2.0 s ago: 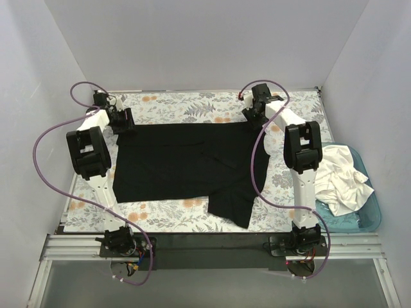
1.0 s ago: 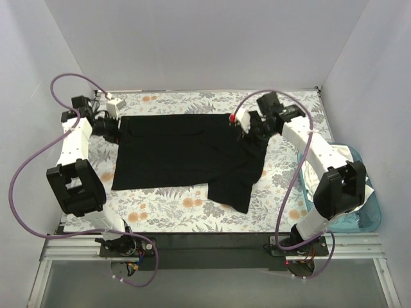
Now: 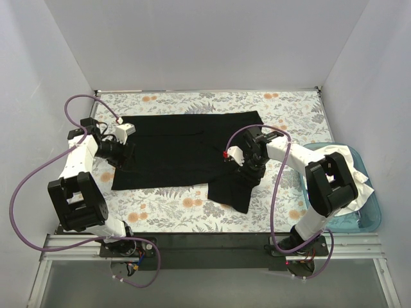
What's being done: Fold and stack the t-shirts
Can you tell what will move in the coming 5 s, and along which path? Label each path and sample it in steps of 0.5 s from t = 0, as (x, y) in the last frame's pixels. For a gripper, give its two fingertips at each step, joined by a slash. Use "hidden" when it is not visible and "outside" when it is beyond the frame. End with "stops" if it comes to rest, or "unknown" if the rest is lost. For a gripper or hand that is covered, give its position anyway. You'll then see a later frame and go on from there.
robot's left gripper: (128, 164)/(139, 169) (128, 168)/(137, 174) (125, 176)/(127, 182) (118, 184)/(119, 192) (118, 187)/(119, 191) (117, 194)/(117, 195) (115, 183)/(115, 184) (115, 164)/(116, 165) (117, 157)/(118, 158) (119, 153)/(120, 154) (119, 153)/(119, 154)
robot's right gripper: (251, 187)/(253, 180) (252, 184)/(252, 184) (252, 184)/(252, 184) (252, 184)/(252, 184) (252, 185)/(252, 185) (254, 186)/(254, 186) (255, 178)/(255, 178) (255, 166)/(255, 166) (254, 157)/(254, 157) (252, 149)/(252, 149) (251, 145)/(251, 145)

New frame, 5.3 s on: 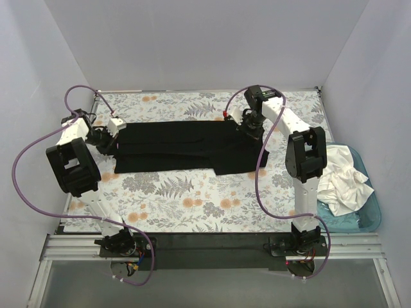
robot's left gripper: (118, 153)/(119, 154) (118, 153)/(119, 153) (119, 153)/(120, 154) (128, 127)/(135, 132) (218, 151)/(222, 159) (210, 169)/(219, 169) (210, 174)/(220, 171) (215, 173)/(223, 170) (215, 173)/(223, 170) (218, 173)/(221, 172) (220, 169)/(221, 169)
robot's right gripper: (250, 144)/(250, 144) (249, 141)/(249, 141) (248, 141)/(248, 141) (258, 143)/(262, 138) (265, 159)/(268, 157) (256, 169)/(262, 168) (254, 168)/(263, 167) (253, 170)/(259, 169) (250, 167)/(255, 167) (252, 166)/(252, 166) (248, 143)/(248, 143)

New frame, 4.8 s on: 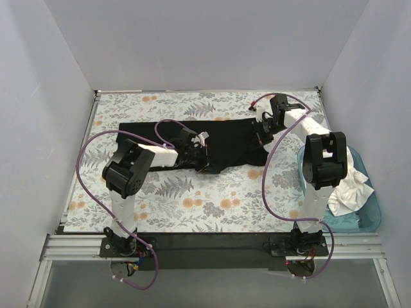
robot's left gripper: (220, 172)/(221, 172) (214, 156)/(215, 155) (208, 145)/(209, 144) (205, 136)/(205, 136) (199, 141)/(203, 137) (155, 141)/(164, 136) (127, 162)/(138, 157) (121, 169)/(132, 164) (119, 170)/(130, 166) (130, 134)/(141, 134) (197, 129)/(203, 136)
robot's right gripper: (250, 149)/(250, 149) (243, 133)/(243, 133) (241, 125)/(241, 125) (238, 121)/(238, 121) (236, 124)/(243, 120) (260, 150)/(267, 147) (259, 159)/(264, 157) (263, 164)/(263, 164) (268, 168)/(268, 168) (262, 142)/(268, 137) (241, 131)/(246, 125)

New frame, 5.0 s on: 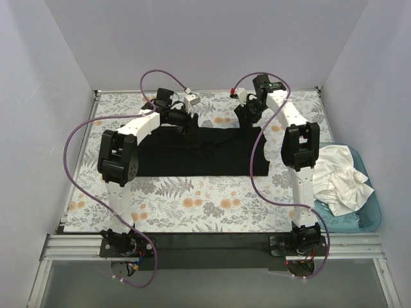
robot's left gripper: (197, 129)/(203, 136) (204, 130)/(209, 137) (205, 132)/(210, 139) (206, 134)/(210, 140) (207, 138)/(210, 142) (208, 140)/(208, 141) (207, 143)/(207, 143) (204, 148)/(204, 148) (204, 160)/(204, 160) (200, 160)/(202, 163) (210, 150)/(212, 152)
robot's right gripper: (241, 131)/(246, 125) (236, 130)/(241, 126) (234, 135)/(238, 133) (235, 134)/(235, 134) (234, 131)/(234, 131) (237, 129)/(237, 129) (239, 141)/(239, 141) (242, 155)/(242, 155) (245, 167)/(245, 167) (245, 164)/(249, 162) (237, 157)/(237, 157)

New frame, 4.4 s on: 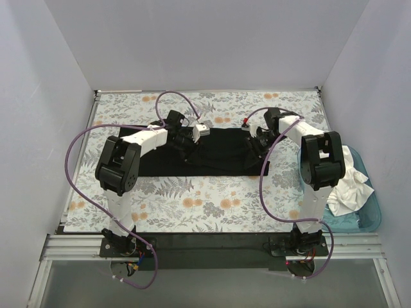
black t-shirt: (189, 151) (190, 151) (190, 150) (195, 141) (197, 138) (203, 149) (207, 160) (208, 162) (205, 160) (202, 157) (201, 156)
robot's left gripper: (200, 161)/(202, 164) (209, 150)/(211, 152) (209, 152)/(211, 153) (178, 138)/(182, 142) (161, 163)/(164, 168) (175, 175)/(176, 180) (241, 198)/(241, 204) (210, 130)/(213, 133) (206, 125)/(211, 126) (204, 128)/(208, 127) (197, 127)/(201, 126)
robot's right gripper: (245, 167)/(249, 165) (237, 155)/(238, 154) (241, 153)/(241, 153) (244, 118)/(249, 115) (247, 91)/(260, 82) (263, 112)/(277, 106) (268, 123)/(278, 119) (255, 135)/(257, 135) (243, 131)/(245, 130) (231, 122)/(234, 120) (223, 120)/(233, 115)

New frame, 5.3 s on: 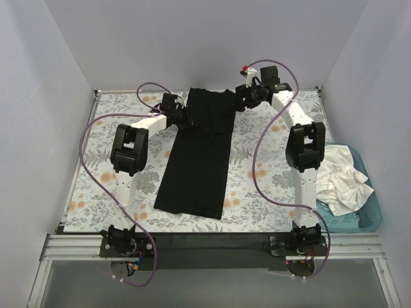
black t-shirt: (200, 155) (200, 156) (200, 156) (200, 156) (200, 156) (203, 155) (208, 154) (212, 153) stops
robot's left gripper: (196, 128)/(199, 127) (174, 116)/(182, 113) (156, 141)/(164, 141) (155, 149)/(162, 152) (155, 150)/(162, 153) (168, 170)/(172, 178) (189, 194)/(188, 206) (197, 206)/(196, 219) (199, 207)/(197, 220) (197, 208)/(196, 220) (199, 210)/(199, 211)
robot's right gripper: (232, 110)/(242, 105) (220, 156)/(225, 152) (227, 173)/(231, 168) (230, 173)/(234, 168) (218, 182)/(221, 177) (238, 176)/(241, 170) (248, 192)/(248, 185) (247, 210)/(245, 198) (245, 211)/(243, 201) (245, 213)/(244, 205) (241, 201)/(241, 201)

